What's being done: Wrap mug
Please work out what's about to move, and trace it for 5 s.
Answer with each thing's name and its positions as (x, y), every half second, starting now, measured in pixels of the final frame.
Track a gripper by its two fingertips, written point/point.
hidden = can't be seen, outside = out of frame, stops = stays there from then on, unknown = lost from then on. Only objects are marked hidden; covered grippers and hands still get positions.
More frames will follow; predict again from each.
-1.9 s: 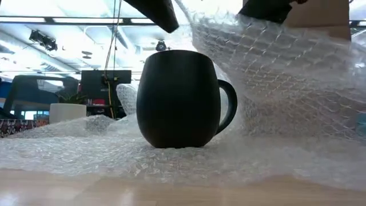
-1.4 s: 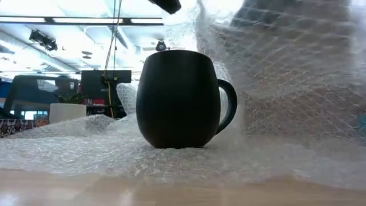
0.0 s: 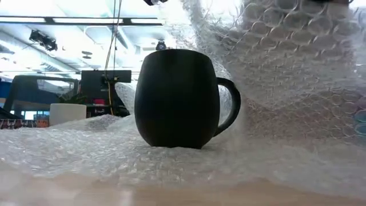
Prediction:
clear bubble wrap sheet: (218, 111) (217, 112) (189, 130) (192, 127) (186, 119) (172, 109) (158, 98) (155, 95) (155, 93) stops
left gripper: outside (167, 11)/(177, 2) (146, 14)/(155, 10) (157, 26)/(165, 17) (134, 28)/(141, 21) (133, 25)/(142, 19) (133, 22)/(142, 16) (128, 23)/(137, 17) (118, 26)/(125, 16) (85, 16)/(55, 6) outside
right gripper: (236, 24)/(243, 27) outside outside outside outside outside (228, 10)/(230, 5) (218, 17)/(221, 11) (215, 21)/(218, 14) (207, 21)/(210, 14) (206, 21)/(209, 15)

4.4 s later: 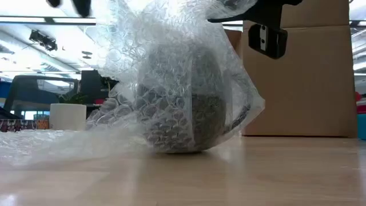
black mug: (186, 98) (185, 98) (185, 98) (185, 98) (185, 98) (183, 95) (183, 94) (185, 99) (181, 100) (178, 101) (176, 101)
clear bubble wrap sheet: (154, 90) (154, 90) (154, 90) (154, 91) (153, 91) (148, 94) (146, 100) (151, 103) (149, 104) (147, 104) (146, 104)
left gripper: (85, 16)/(55, 6) outside outside (176, 1)/(180, 0) (175, 3)/(180, 2) (173, 14)/(179, 12) (172, 28)/(179, 25) (173, 32)/(180, 28) (171, 28)/(178, 25) (169, 25)/(176, 22) (166, 26)/(172, 20)
right gripper: (208, 21)/(210, 14) (206, 21)/(209, 15) (205, 21)/(208, 15) (205, 22)/(207, 16) (204, 23)/(207, 18) (197, 16)/(200, 10) (189, 6)/(192, 1) outside outside (172, 50)/(178, 54) (172, 51)/(179, 54)

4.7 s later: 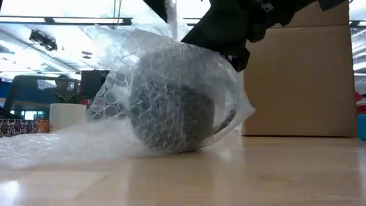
black mug: (176, 101) (177, 101) (173, 101) (172, 101) (173, 101) (173, 101) (174, 101) (183, 100) (201, 99) (219, 98) (243, 99)
clear bubble wrap sheet: (146, 104) (146, 104) (142, 104) (141, 104) (141, 104) (141, 107) (142, 110) (152, 109) (167, 109) (183, 109) (188, 123)
left gripper: (169, 24)/(175, 21) (163, 27)/(170, 19) outside outside outside (162, 43)/(170, 36) (161, 62)/(169, 60) (166, 63)/(174, 60) (172, 81)/(178, 77) (177, 99)/(182, 94) (202, 108)/(206, 104)
right gripper: (172, 50)/(178, 54) (173, 51)/(179, 54) (171, 55)/(177, 58) (171, 56)/(177, 59) (172, 56)/(178, 60) (173, 53)/(179, 57) (178, 43)/(183, 48) (193, 55)/(201, 59) (210, 57)/(219, 62) (226, 58)/(237, 64) (237, 63)/(248, 67)

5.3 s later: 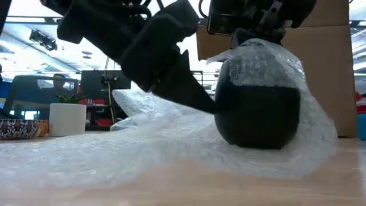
clear bubble wrap sheet: (192, 132) (192, 132) (186, 131) (189, 132) (188, 131) (183, 130) (186, 134) (189, 137) (192, 140) stops
left gripper: (217, 114)/(220, 109) (210, 118)/(215, 113) (210, 117)/(215, 113) (210, 118)/(215, 113) (210, 117)/(216, 112) (210, 118)/(215, 113) (176, 108)/(183, 103) (143, 98)/(152, 94) (96, 101)/(109, 96) (98, 130)/(109, 123) (116, 140)/(124, 137)
right gripper: (243, 66)/(254, 69) (246, 69)/(257, 71) (249, 74)/(260, 76) (241, 60)/(253, 61) (250, 62)/(262, 62) (256, 72)/(268, 73) (258, 71)/(269, 73) (259, 71)/(271, 72) (260, 68)/(271, 69) (242, 22)/(249, 38) outside

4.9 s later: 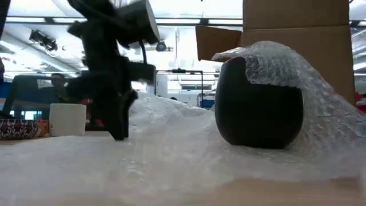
black mug: (259, 101) (255, 101) (250, 101) (246, 101) (246, 101) (246, 101) (246, 101) (232, 102) (209, 103) (204, 104) (203, 105)
clear bubble wrap sheet: (194, 139) (189, 137) (184, 135) (179, 133) (169, 129) (146, 112) (140, 102) (147, 109) (151, 104) (174, 95) (208, 89)
left gripper: (119, 140)/(126, 137) (104, 140)/(112, 138) (89, 139)/(99, 138) (79, 137)/(89, 135) (93, 115)/(106, 109) (124, 42)/(140, 35) (120, 7)/(129, 3) outside outside outside outside
right gripper: outside outside outside outside outside (313, 18)/(320, 20) (334, 54)/(342, 55) (289, 94)/(298, 95) (245, 101)/(252, 103) (239, 100)/(247, 103) (234, 97)/(242, 100)

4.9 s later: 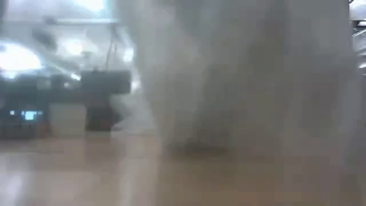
clear bubble wrap sheet: (197, 92) (249, 80) (263, 88) (263, 92) (263, 91) (263, 91) (261, 88) (250, 82) (240, 78) stops
left gripper: outside outside (283, 60)/(292, 53) (286, 51)/(296, 45) (283, 47)/(294, 40) (281, 42)/(292, 35) (183, 16)/(190, 13) outside outside (134, 24)/(141, 14) (167, 31)/(173, 23)
right gripper: (236, 98)/(244, 102) (228, 92)/(237, 94) (206, 62)/(216, 64) (207, 61)/(218, 63) (219, 53)/(230, 52) (232, 45)/(242, 41) outside outside (173, 26)/(181, 31) (172, 27)/(179, 32) (172, 29)/(180, 34)

